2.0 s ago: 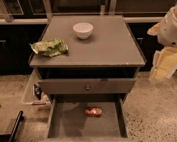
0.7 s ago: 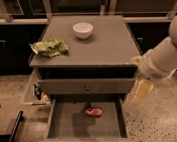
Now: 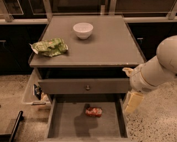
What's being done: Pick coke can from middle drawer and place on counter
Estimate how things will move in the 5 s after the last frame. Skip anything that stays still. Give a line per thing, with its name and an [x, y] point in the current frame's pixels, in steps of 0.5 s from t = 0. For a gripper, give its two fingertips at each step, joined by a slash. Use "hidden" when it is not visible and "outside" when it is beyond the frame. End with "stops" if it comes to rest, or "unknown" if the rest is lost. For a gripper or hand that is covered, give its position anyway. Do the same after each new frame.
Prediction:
robot gripper with yellow fingers: [123, 69]/[127, 113] [119, 78]/[123, 118] [115, 88]/[118, 123] [113, 94]/[115, 127] [110, 96]/[112, 128] [107, 99]/[108, 130] [102, 102]/[103, 131] [98, 100]/[100, 129] [96, 100]/[97, 128] [94, 100]/[95, 127] [93, 103]/[93, 125]

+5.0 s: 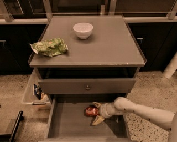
red coke can: [94, 112] [93, 112] [93, 112] [93, 112] [93, 112] [97, 108] [101, 103] [102, 100] [108, 87] [114, 74] [119, 63]
robot gripper with yellow fingers: [93, 103]/[93, 125] [92, 104]/[92, 122] [92, 106]/[91, 119] [92, 107]/[91, 117] [92, 106]/[92, 117] [96, 102]/[96, 113] [100, 97]/[100, 109] [101, 94]/[102, 106] [107, 80]/[108, 94] [113, 66]/[114, 82] [117, 54]/[118, 72]

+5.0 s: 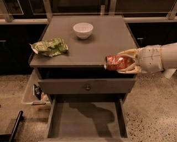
red coke can: [119, 63] [120, 62] [122, 60] [123, 54] [120, 37] [116, 32] [114, 33] [111, 38] [108, 41] [109, 41] [108, 43]
robot gripper with yellow fingers: [117, 54]/[118, 72] [118, 53]/[118, 71] [121, 52]/[121, 69] [124, 46]/[121, 62] [121, 29]/[118, 44] [117, 24]/[114, 38] [115, 26]/[112, 39] [111, 31]/[109, 43] [109, 34]/[107, 46] [109, 34]/[107, 47] [108, 34]/[107, 49]

